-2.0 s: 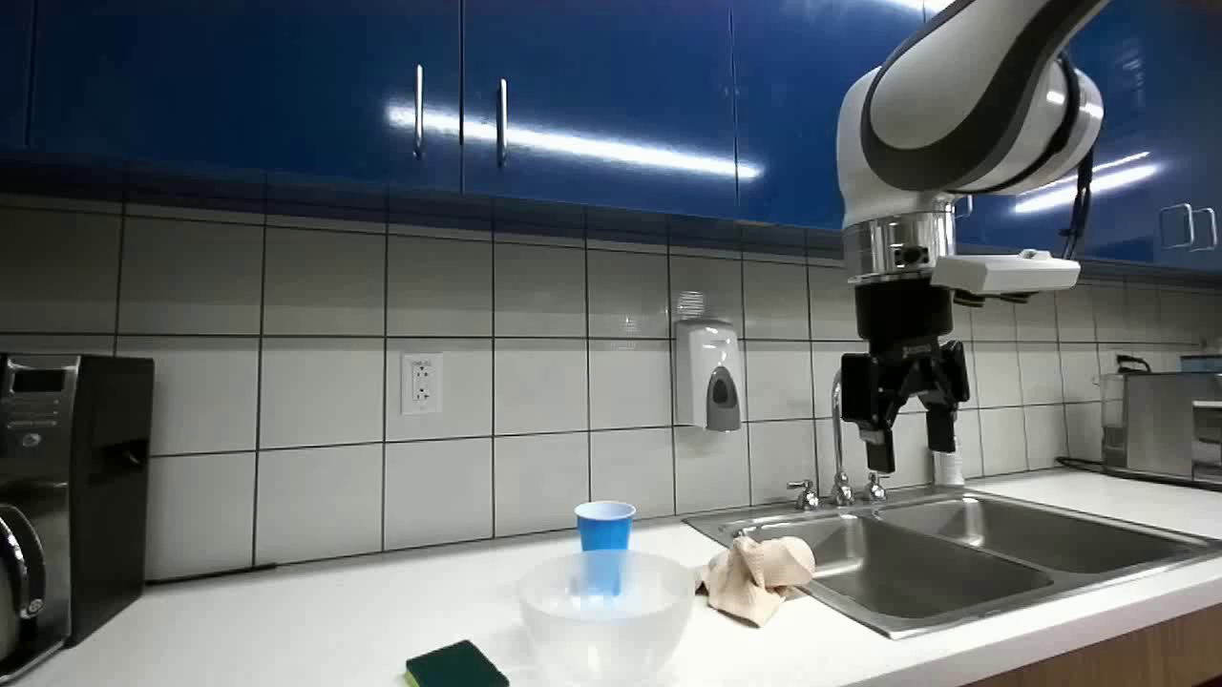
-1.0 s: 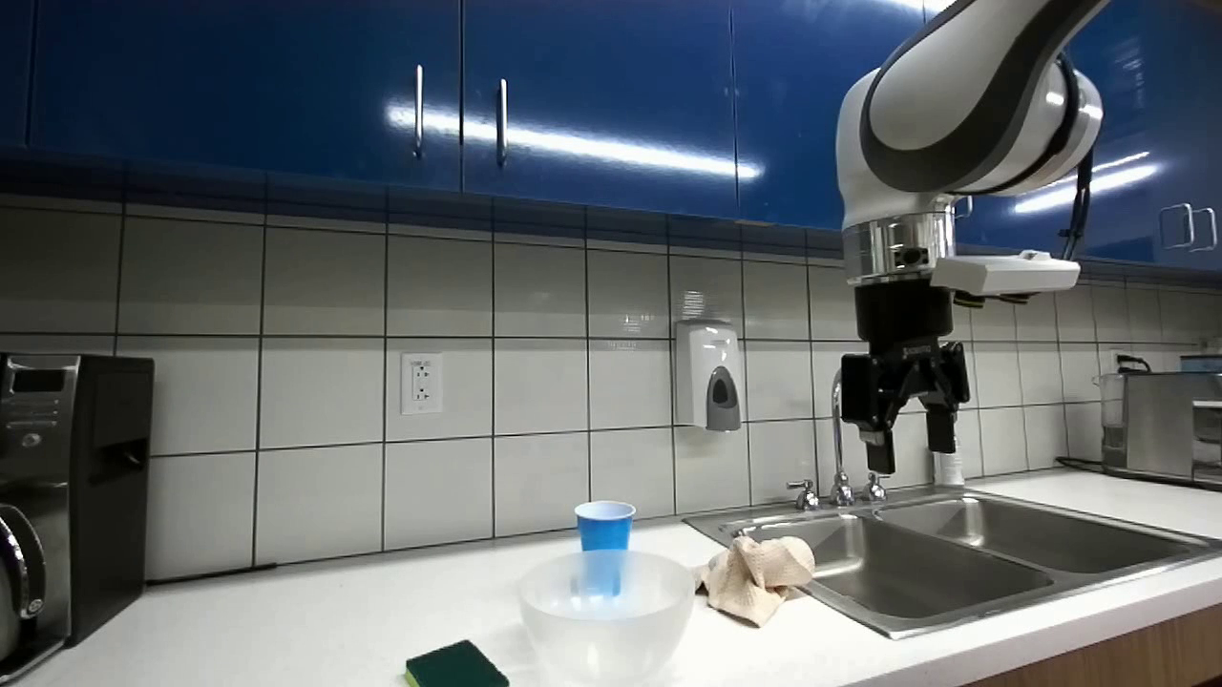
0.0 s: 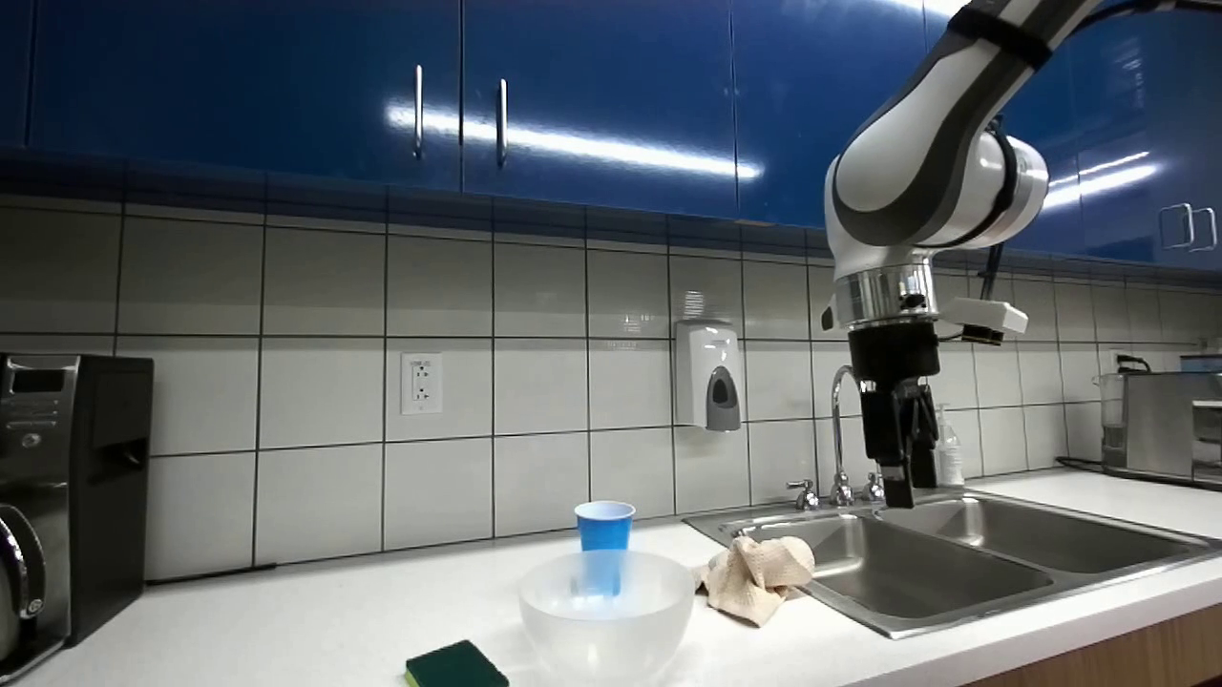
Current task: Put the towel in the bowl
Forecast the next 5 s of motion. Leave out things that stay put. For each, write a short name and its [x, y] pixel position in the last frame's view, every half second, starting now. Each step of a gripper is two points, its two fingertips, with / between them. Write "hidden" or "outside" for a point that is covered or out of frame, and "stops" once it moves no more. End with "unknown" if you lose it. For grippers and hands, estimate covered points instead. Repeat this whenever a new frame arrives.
beige towel: [756, 576] [756, 576] [756, 576] [756, 576] [756, 576] [758, 580] [760, 582] [760, 581] [760, 579] [754, 568] [746, 548]
gripper: [922, 488]/[905, 507] [873, 491]/[860, 508] [827, 509]/[811, 525] [799, 525]/[780, 541] [781, 523]/[764, 538] [786, 554]/[773, 566] [793, 571]/[781, 582] [791, 578]/[786, 584] [789, 579]/[789, 579] [780, 564]/[779, 565] [767, 518]/[767, 518]

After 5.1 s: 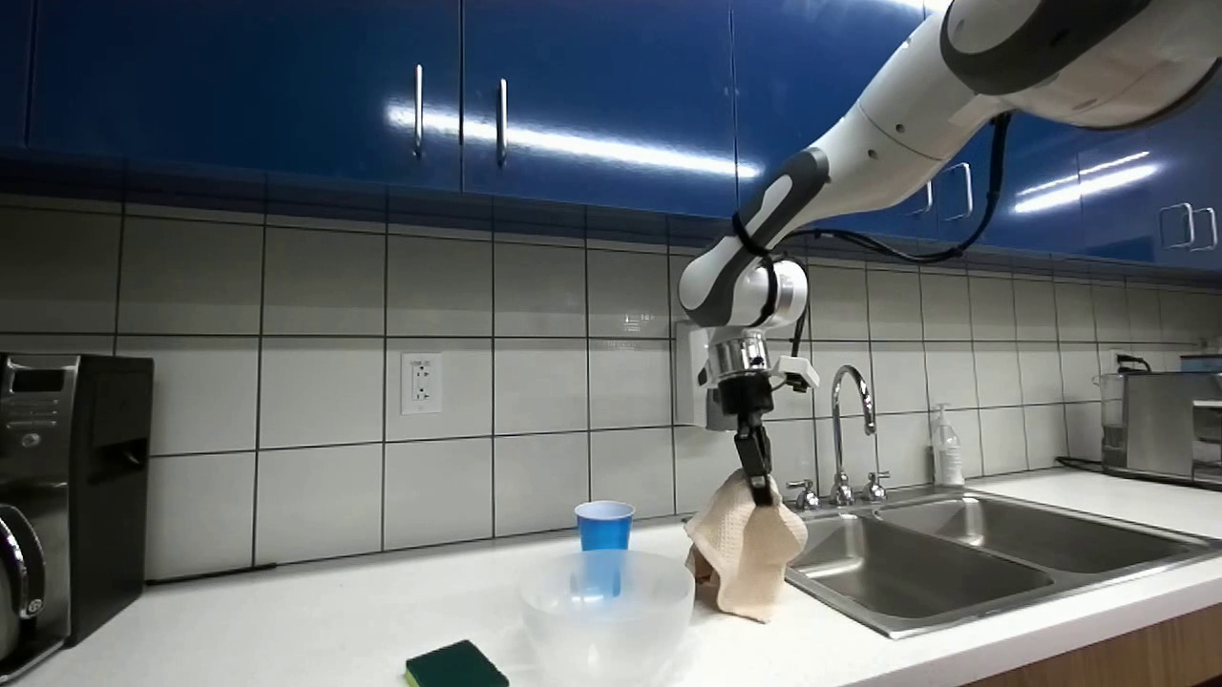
beige towel: [745, 542] [744, 505] [737, 468] [711, 456] [685, 445] [659, 437] [640, 464] [632, 509] [625, 554] [622, 575] [622, 579]
gripper: [766, 507]/[766, 507] [766, 464]/[766, 464] [758, 424]/[758, 424] [739, 389]/[739, 389] [712, 376]/[712, 376] [686, 389]/[686, 389] [665, 415]/[666, 415] [657, 463]/[658, 463] [666, 513]/[667, 513] [670, 549]/[672, 550] [672, 570]/[681, 574]

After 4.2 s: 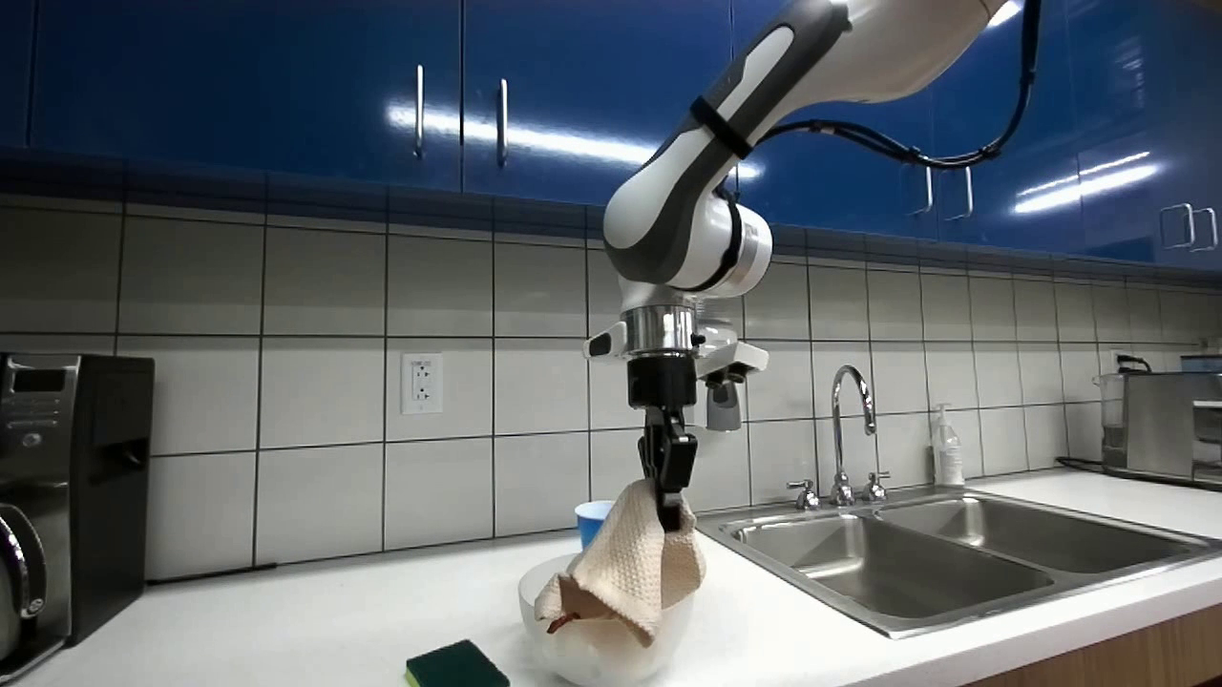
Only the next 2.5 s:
beige towel: [622, 572] [622, 577] [622, 581] [622, 583] [622, 584] [610, 595]
gripper: [668, 529]/[670, 530] [672, 560]/[674, 561] [670, 567]/[687, 574] [665, 546]/[697, 556] [683, 516]/[716, 525] [745, 502]/[766, 510]

